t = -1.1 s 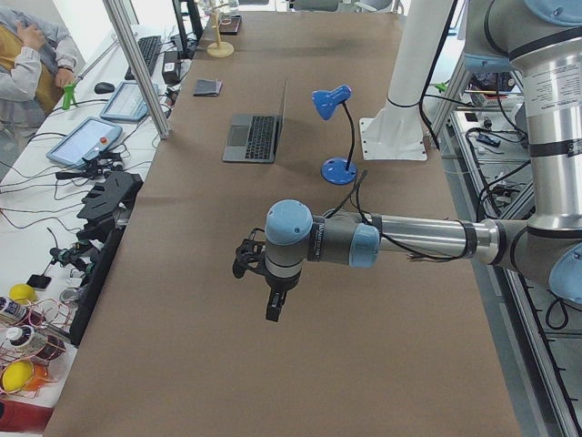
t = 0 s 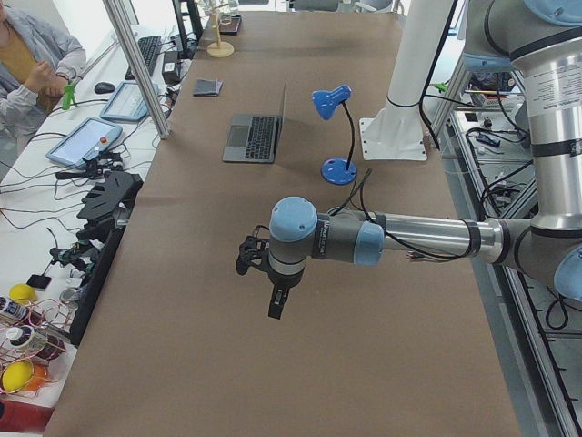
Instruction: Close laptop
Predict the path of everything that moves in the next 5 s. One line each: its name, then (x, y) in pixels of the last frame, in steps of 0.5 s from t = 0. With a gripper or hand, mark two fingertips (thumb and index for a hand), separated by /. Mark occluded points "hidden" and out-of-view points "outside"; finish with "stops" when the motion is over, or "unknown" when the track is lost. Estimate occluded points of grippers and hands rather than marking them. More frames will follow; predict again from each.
right gripper: (274, 319)/(276, 315) (275, 315)/(276, 312) (279, 267)/(280, 263) (285, 216)/(286, 213) (293, 178)/(296, 176) (301, 140)/(307, 138) (298, 128)/(304, 126) (292, 125)/(298, 123) (279, 124)/(285, 122) (259, 125)/(265, 124) (250, 132)/(256, 130)
left gripper: outside outside outside (290, 29)/(292, 28) (296, 44)/(299, 43) (301, 59)/(305, 59) (298, 64)/(301, 64) (291, 66)/(294, 66) (278, 69)/(281, 69) (259, 75)/(263, 75) (250, 78)/(253, 78)
hand on the left: (42, 63)/(50, 65) (56, 87)/(65, 88) (40, 53)/(48, 52) (25, 21)/(32, 18) (24, 21)/(31, 17) (22, 21)/(30, 16) (20, 23)/(32, 20) (18, 26)/(34, 27) stops

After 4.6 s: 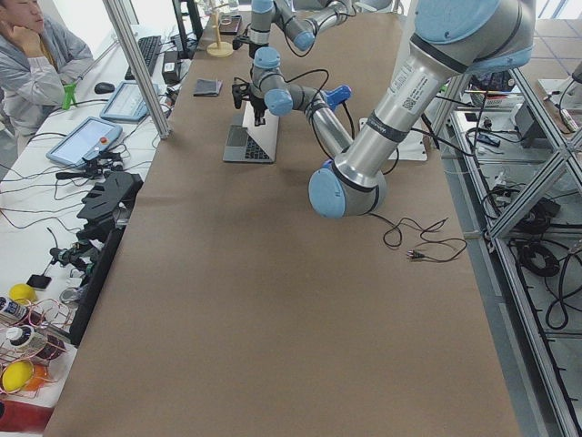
right gripper: (256, 126)/(263, 124) (248, 133)/(254, 131) (240, 140)/(246, 139) (240, 154)/(246, 153) (248, 174)/(253, 174) (267, 231)/(269, 229) (279, 261)/(280, 258) (288, 280)/(289, 276) (297, 298)/(297, 294) stops
left gripper: (256, 76)/(260, 76) (248, 79)/(252, 79) (240, 82)/(244, 82) (244, 68)/(248, 68) (260, 38)/(263, 38) (281, 19)/(284, 18) outside outside outside outside outside

